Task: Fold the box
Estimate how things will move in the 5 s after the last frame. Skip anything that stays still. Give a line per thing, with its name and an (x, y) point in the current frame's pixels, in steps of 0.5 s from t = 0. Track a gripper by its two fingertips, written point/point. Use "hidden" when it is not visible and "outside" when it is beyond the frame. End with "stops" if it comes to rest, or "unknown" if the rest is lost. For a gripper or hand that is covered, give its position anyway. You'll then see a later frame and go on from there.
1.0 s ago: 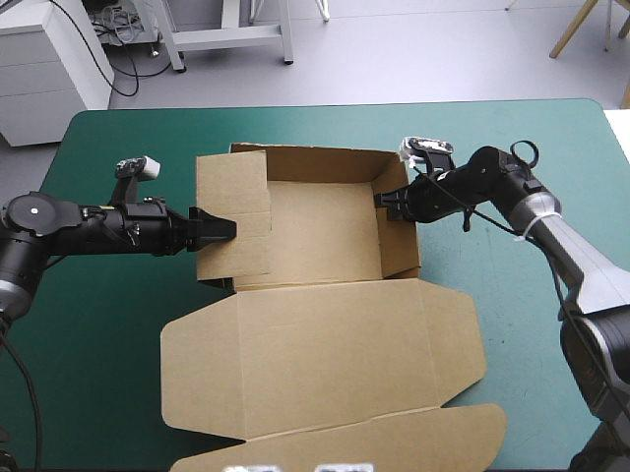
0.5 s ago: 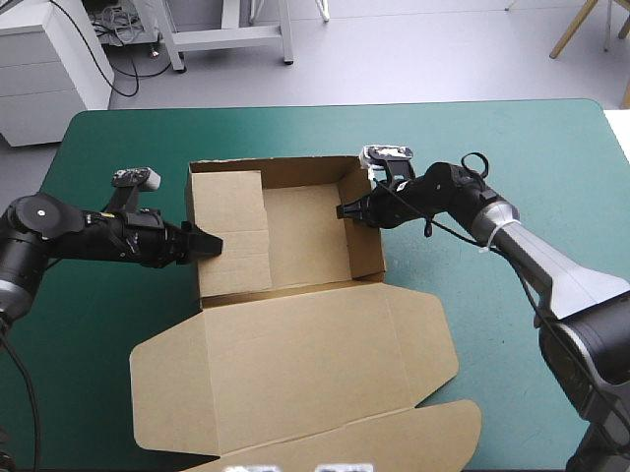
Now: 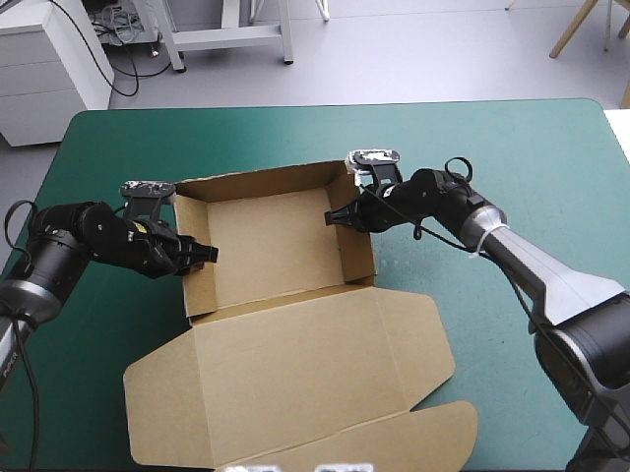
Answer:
brown cardboard box: (291, 328) (307, 333) (320, 337) (323, 341) (322, 341) (322, 341) (322, 341) (322, 341) (322, 341) (329, 343) (375, 328)
left gripper: (218, 254)/(204, 265) (242, 247)/(220, 262) (266, 241)/(238, 259) (281, 242)/(258, 259) (283, 243)/(270, 256) (277, 222)/(267, 233) (266, 195)/(258, 203) (249, 212)/(241, 218) (232, 240)/(223, 244) (199, 367)/(191, 371) (171, 444)/(164, 450)
right gripper: (325, 217)/(344, 227) (343, 225)/(367, 235) (360, 235)/(390, 245) (368, 245)/(400, 257) (368, 237)/(393, 250) (369, 216)/(393, 231) (373, 210)/(399, 224) (373, 228)/(399, 241) (372, 246)/(400, 258) (363, 245)/(399, 260) (411, 215)/(448, 237)

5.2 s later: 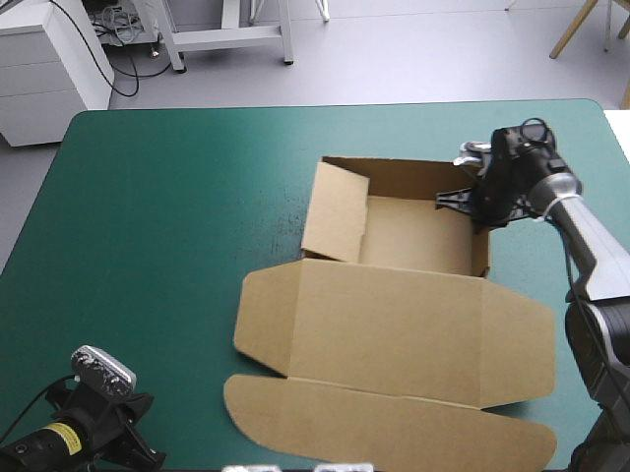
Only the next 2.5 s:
brown cardboard box: (396, 321) (482, 303) (537, 293) stops
right gripper: (436, 201)/(472, 225) outside outside outside (556, 242)/(591, 265) (519, 326)/(549, 339)

